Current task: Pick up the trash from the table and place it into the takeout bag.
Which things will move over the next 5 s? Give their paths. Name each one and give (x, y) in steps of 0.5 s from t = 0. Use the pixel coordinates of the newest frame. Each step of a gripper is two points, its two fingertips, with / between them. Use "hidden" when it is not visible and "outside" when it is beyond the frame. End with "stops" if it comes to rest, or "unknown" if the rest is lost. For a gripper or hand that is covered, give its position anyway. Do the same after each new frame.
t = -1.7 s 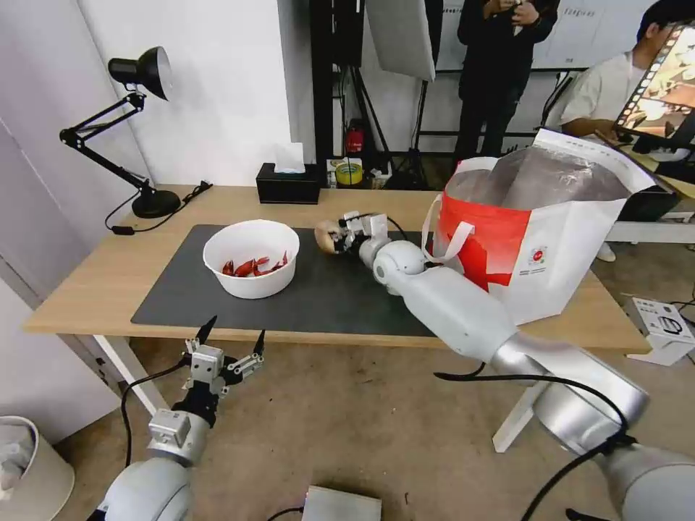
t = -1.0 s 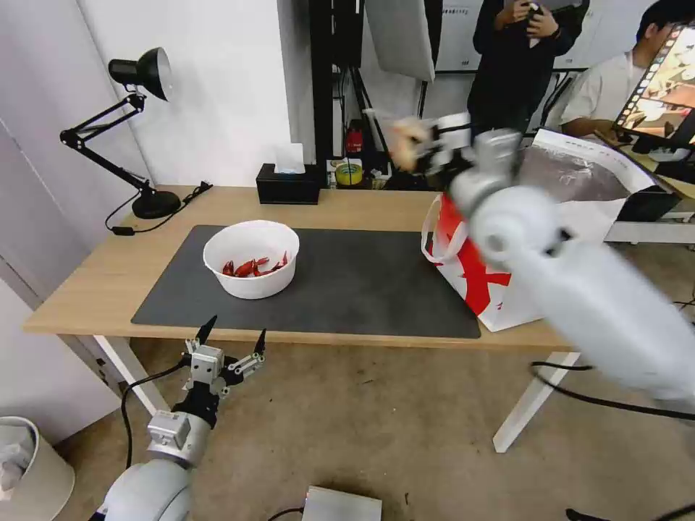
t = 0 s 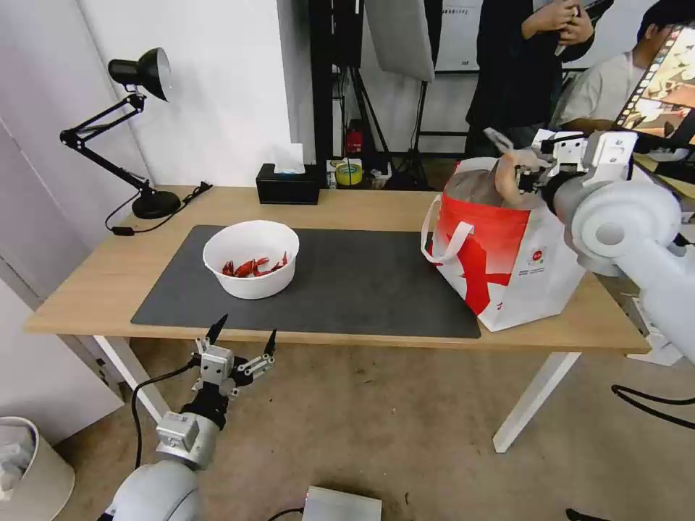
robot's left gripper: (225, 318)/(277, 332) (226, 318)/(277, 332) (216, 315)/(269, 328) (208, 313)/(262, 324) (202, 308)/(256, 320) (198, 307)/(252, 318) (163, 250)/(217, 253) (177, 233)/(222, 234) (192, 242)/(234, 242) (186, 249)/(228, 249) (188, 263)/(230, 259)
robot's right gripper: (538, 167)/(520, 167) (546, 158)/(498, 156) (461, 177)/(412, 197) (469, 276)/(422, 293) (480, 309)/(434, 319) stops

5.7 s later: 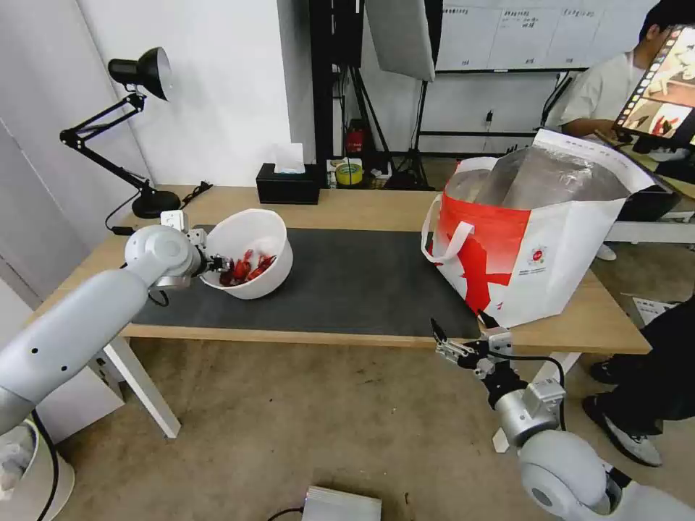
white bowl with crayfish shells: (247, 254) (252, 256) (264, 247) (332, 168) (419, 128) (491, 132) (474, 158) (472, 155) (470, 153) (469, 152) (474, 157)
robot's left gripper: (206, 269)/(227, 267) (221, 266)/(221, 266) (229, 241)/(229, 241) (293, 160)/(294, 160) (382, 113)/(382, 113) (444, 122)/(444, 122) (421, 154)/(421, 154) (417, 145)/(417, 145) (415, 136)/(416, 136) (411, 136)/(412, 136) (430, 143)/(430, 143)

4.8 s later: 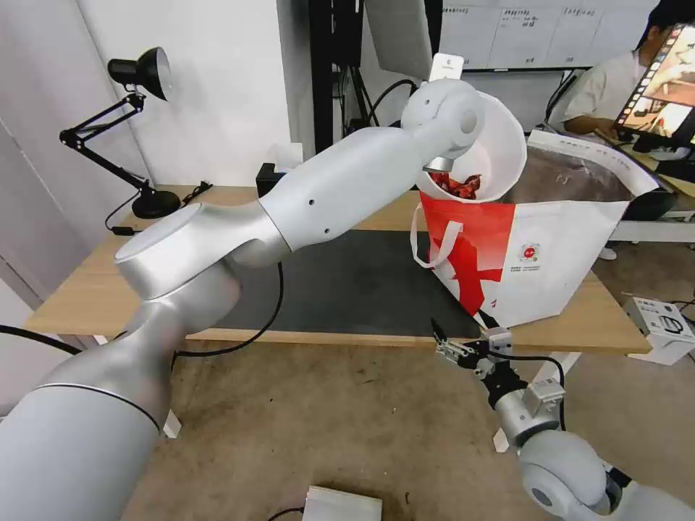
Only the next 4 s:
white bowl with crayfish shells: (468, 151) (483, 167) (498, 183) (514, 200) hidden hidden hidden hidden hidden
red and white takeout bag: (523, 228) (517, 227) (511, 226) (505, 226) (509, 226) (514, 226) stops
robot's left gripper: (418, 137)/(418, 137) (446, 142)/(447, 142) (462, 142)/(462, 142) (468, 169)/(468, 169) (455, 164)/(476, 174) (404, 136)/(452, 153) (240, 161)/(290, 170) (193, 241)/(244, 247) (176, 296)/(227, 298)

